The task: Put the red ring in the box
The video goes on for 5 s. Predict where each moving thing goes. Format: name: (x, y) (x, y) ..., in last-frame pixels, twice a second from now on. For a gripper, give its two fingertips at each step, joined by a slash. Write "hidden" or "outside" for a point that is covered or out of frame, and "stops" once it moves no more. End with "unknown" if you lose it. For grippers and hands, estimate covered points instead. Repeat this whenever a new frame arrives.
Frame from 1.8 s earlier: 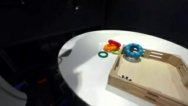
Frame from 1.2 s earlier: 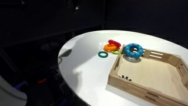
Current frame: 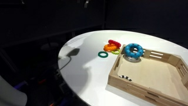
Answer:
gripper: (85, 7)/(78, 3) (97, 11)/(91, 7) (107, 16)/(98, 13) (110, 16)/(101, 13) (112, 17)/(103, 15) (116, 25)/(106, 22) (118, 35)/(107, 33) (117, 40)/(106, 37) (116, 39)/(106, 36) (116, 39)/(106, 36) (115, 42)/(105, 39)

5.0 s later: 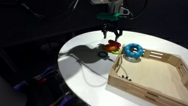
red ring: (115, 44) (115, 44) (114, 43) (114, 42) (117, 37) (125, 34) (133, 36) (134, 46) (133, 54) (133, 56) (133, 56)
gripper: (115, 42)/(105, 39) (114, 44)/(105, 41) (112, 44)/(108, 43) (112, 43)/(108, 42) (114, 38)/(111, 37) (122, 35)/(118, 34) (131, 36)/(127, 34) (131, 41)/(128, 39) (133, 41)/(124, 36) (123, 37)/(114, 31) (121, 25)/(111, 20)

